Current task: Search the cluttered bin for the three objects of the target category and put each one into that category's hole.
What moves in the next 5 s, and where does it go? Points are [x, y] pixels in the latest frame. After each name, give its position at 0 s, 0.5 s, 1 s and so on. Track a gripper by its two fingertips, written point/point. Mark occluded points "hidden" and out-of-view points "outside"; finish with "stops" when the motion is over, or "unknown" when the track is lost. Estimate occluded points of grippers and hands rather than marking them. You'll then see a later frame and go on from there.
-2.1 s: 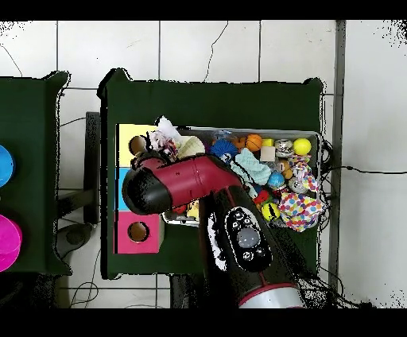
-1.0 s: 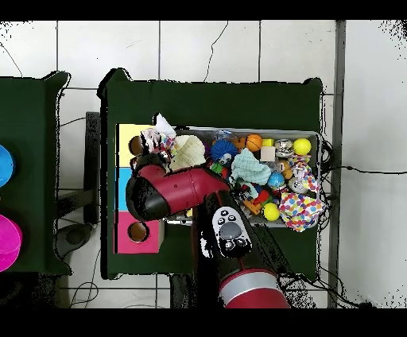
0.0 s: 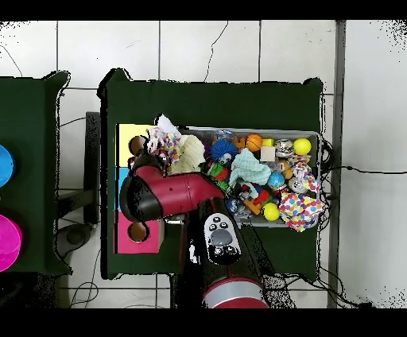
polka-dot cloth: [165, 144] [167, 144] [169, 145] [169, 146] [168, 145] [169, 144] [166, 143] [161, 143] [159, 146] [155, 154] [155, 157]
gripper: [150, 146]/[152, 146] [145, 148]/[158, 144] [147, 147]/[160, 143] [144, 145]/[157, 142] [142, 145]/[155, 142] [145, 145]/[158, 142] [143, 143]/[156, 141] [145, 142]/[151, 141] [144, 144]/[144, 144] [139, 156]/[139, 156] [139, 160]/[139, 160]

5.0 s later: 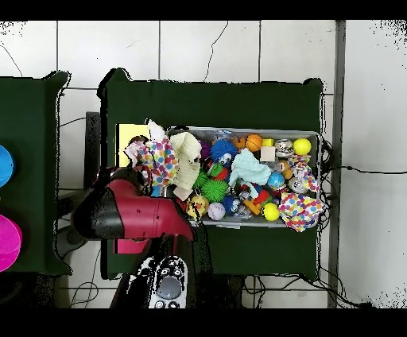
polka-dot cloth: [155, 157] [147, 158] [139, 158] [129, 145] [127, 137] [144, 116] [149, 119] [140, 135] [138, 144] [142, 151] [141, 152]
gripper: [138, 160]/[138, 160] [128, 161]/[128, 161] [121, 154]/[121, 154] [117, 141]/[117, 141] [115, 134]/[115, 134] [136, 117]/[136, 117] [142, 123]/[142, 123] [131, 141]/[131, 141] [130, 147]/[130, 147] [138, 160]/[138, 160] [132, 162]/[132, 162]

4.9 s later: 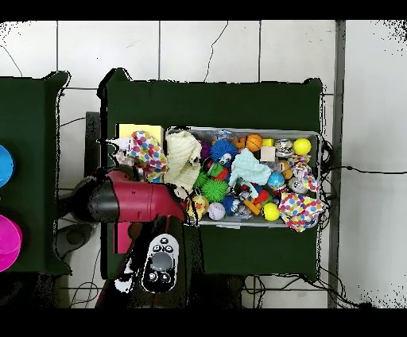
polka-dot cloth: [142, 153] [135, 149] [132, 142] [134, 137] [140, 127] [144, 121] [144, 123] [142, 133] [123, 151] [126, 143] [149, 132]
gripper: [134, 163]/[134, 163] [122, 152]/[122, 152] [118, 142]/[118, 142] [125, 135]/[125, 135] [132, 122]/[132, 122] [133, 118]/[133, 118] [133, 125]/[133, 125] [130, 140]/[130, 140] [110, 154]/[110, 154] [121, 140]/[121, 140] [154, 129]/[154, 129]

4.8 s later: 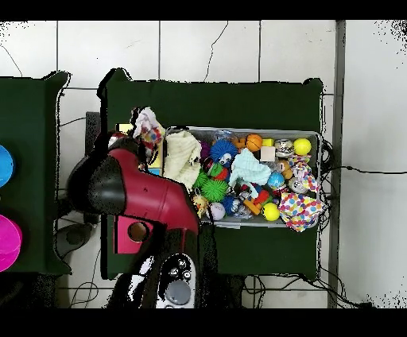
polka-dot cloth: [148, 132] [149, 132] [142, 136] [128, 142] [145, 130] [160, 119] [154, 125] [139, 144] [131, 154] [144, 141] [155, 132]
gripper: [140, 131]/[140, 131] [154, 129]/[154, 129] [123, 141]/[123, 141] [117, 141]/[117, 141] [137, 126]/[137, 126] [155, 119]/[155, 119] [145, 127]/[145, 127] [127, 147]/[127, 147] [119, 158]/[119, 158] [140, 139]/[140, 139] [158, 130]/[158, 130]

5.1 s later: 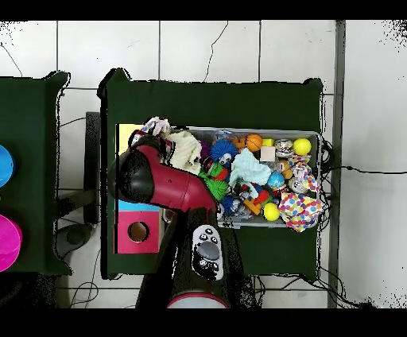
polka-dot cloth: [155, 132] [148, 136] [142, 140] [141, 143] stops
gripper: [157, 131]/[157, 131] [146, 141]/[146, 141] [142, 147]/[142, 147] [143, 149]/[143, 149] [143, 148]/[143, 148] [146, 145]/[146, 145] [150, 140]/[150, 140] [151, 137]/[151, 137] [151, 136]/[151, 136] [146, 136]/[151, 137] [144, 136]/[152, 138]

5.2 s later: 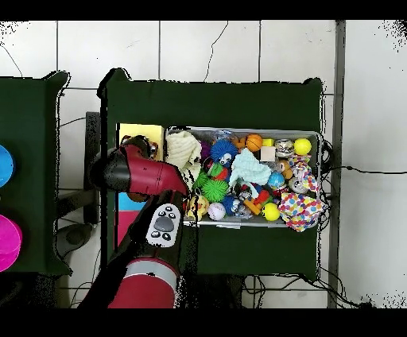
gripper: [144, 136]/[152, 138] [145, 138]/[151, 139] [151, 139]/[151, 139] [150, 143]/[150, 143] [148, 147]/[148, 147] [146, 146]/[146, 146] [142, 140]/[142, 140] stops

